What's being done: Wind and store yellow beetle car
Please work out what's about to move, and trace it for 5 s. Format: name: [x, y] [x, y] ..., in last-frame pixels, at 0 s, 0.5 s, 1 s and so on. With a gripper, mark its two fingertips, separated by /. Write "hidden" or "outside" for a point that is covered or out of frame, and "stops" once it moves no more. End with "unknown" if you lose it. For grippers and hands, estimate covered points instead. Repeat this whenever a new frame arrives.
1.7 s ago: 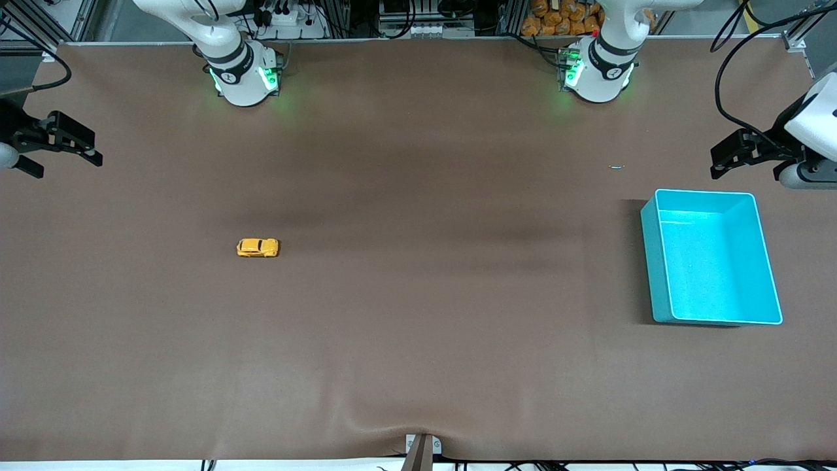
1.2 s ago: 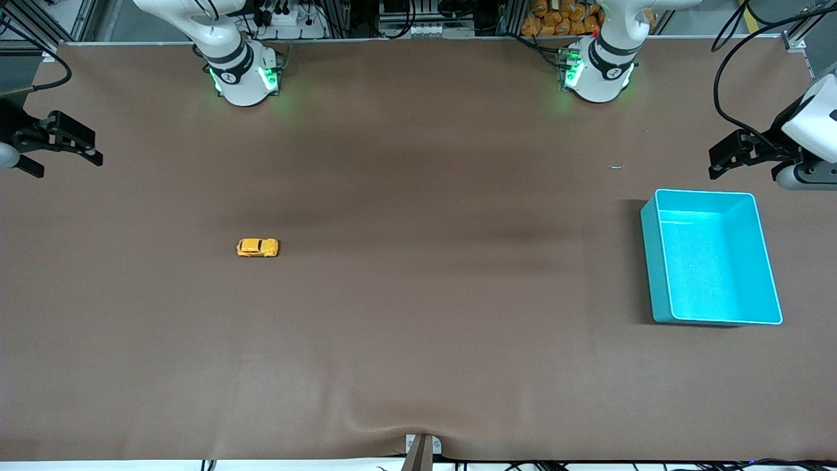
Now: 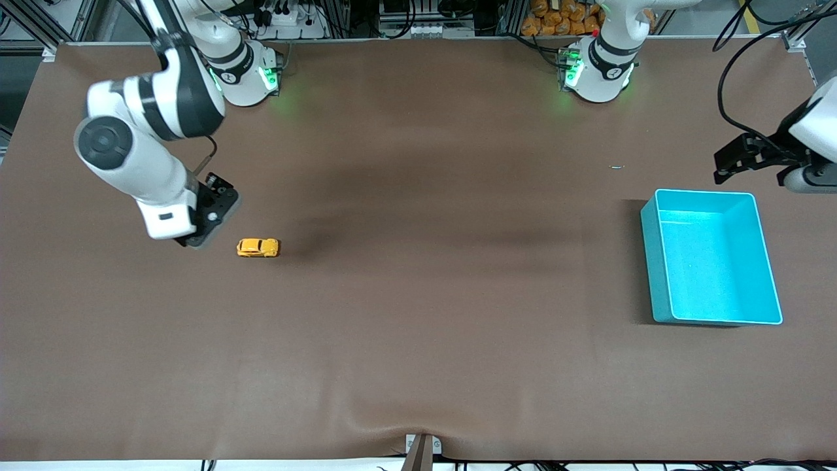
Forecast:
yellow beetle toy car: [258, 247] [258, 247] [258, 247] [258, 247] [258, 247] [258, 247] [256, 247] [250, 248] [235, 249] [218, 250] [204, 251]
robot's left gripper: [718, 179]/[776, 181] [761, 181]/[818, 177] [763, 181]/[820, 176] [757, 182]/[814, 178] [758, 182]/[815, 177] [757, 182]/[814, 178] [758, 182]/[816, 178] [754, 187]/[811, 183] [748, 194]/[804, 190] stops
robot's right gripper: [201, 236]/[227, 204] [233, 255]/[245, 221] [245, 261]/[251, 228] [251, 261]/[255, 233] [253, 257]/[256, 237] [254, 254]/[256, 240] [254, 254]/[256, 240] [248, 255]/[250, 240] [231, 256]/[233, 241] [215, 256]/[216, 242] [199, 257]/[201, 243]

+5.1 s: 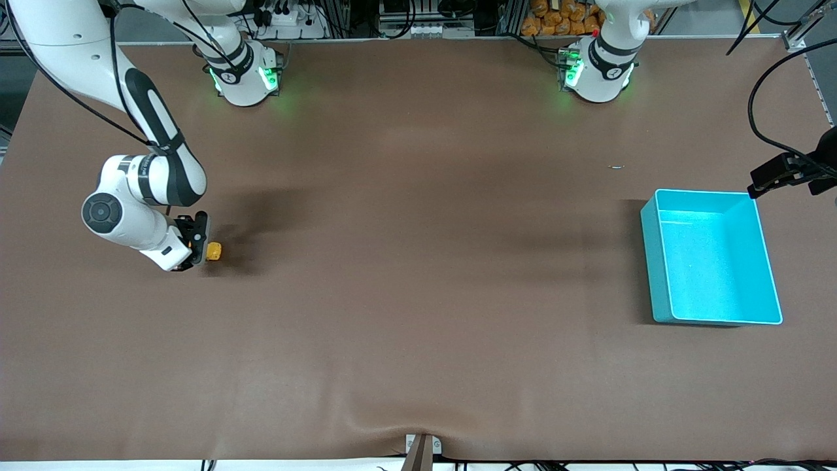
yellow beetle toy car: [200, 251] [221, 251] [242, 251] [359, 250] [525, 240] [610, 231] [619, 229] stops
robot's left gripper: [753, 194]/[809, 190] [753, 194]/[809, 190] [754, 194]/[810, 190] [754, 194]/[810, 190] [754, 194]/[810, 190] [753, 194]/[809, 190] [752, 194]/[808, 190] [710, 227]/[762, 226] [673, 234]/[719, 230] [655, 224]/[694, 209] [647, 223]/[676, 198]
robot's right gripper: [196, 257]/[198, 243] [191, 258]/[194, 242] [185, 266]/[190, 235] [174, 266]/[181, 234] [174, 266]/[182, 234] [133, 276]/[152, 241] [64, 248]/[100, 215] [46, 229]/[93, 211] [44, 203]/[96, 195] [66, 184]/[117, 175] [70, 182]/[121, 173]

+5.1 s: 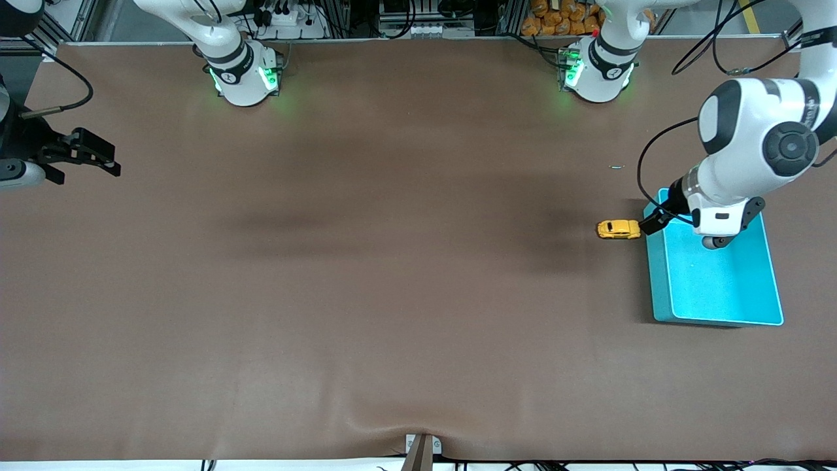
yellow beetle toy car: [619, 229] [619, 229] [619, 229] [619, 229] [619, 229] [619, 229] [620, 229] [612, 234] [603, 243] [675, 260] [718, 265]
robot's left gripper: [643, 226]/[670, 199] [629, 231]/[642, 200] [635, 235]/[639, 202] [629, 242]/[629, 210] [624, 246]/[623, 214] [617, 244]/[617, 213] [612, 241]/[613, 215] [609, 240]/[609, 224] [590, 250]/[595, 234] [666, 268]/[676, 252] [707, 262]/[726, 254]

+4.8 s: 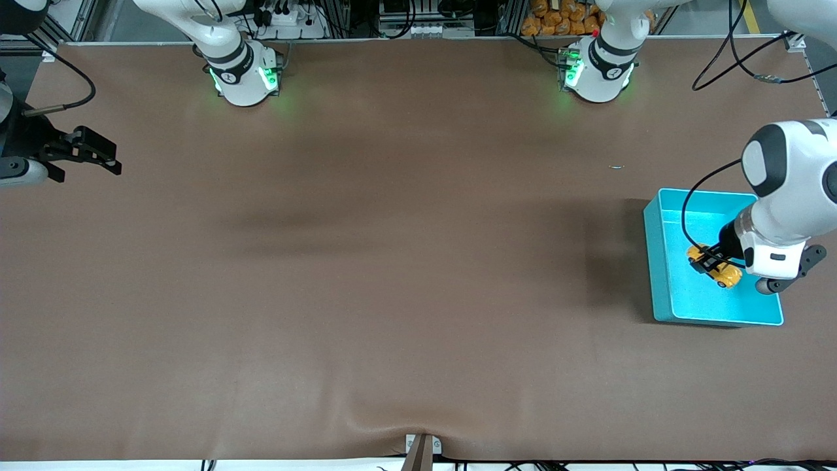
robot's left gripper: [696, 266]/[712, 254] [710, 257]/[731, 253] [711, 255]/[732, 254] [700, 259]/[720, 260] [692, 262]/[715, 263] [709, 268]/[751, 269] [722, 255]/[769, 255] [715, 218]/[766, 221] [701, 193]/[755, 195] [704, 182]/[757, 183] [704, 177]/[758, 177]

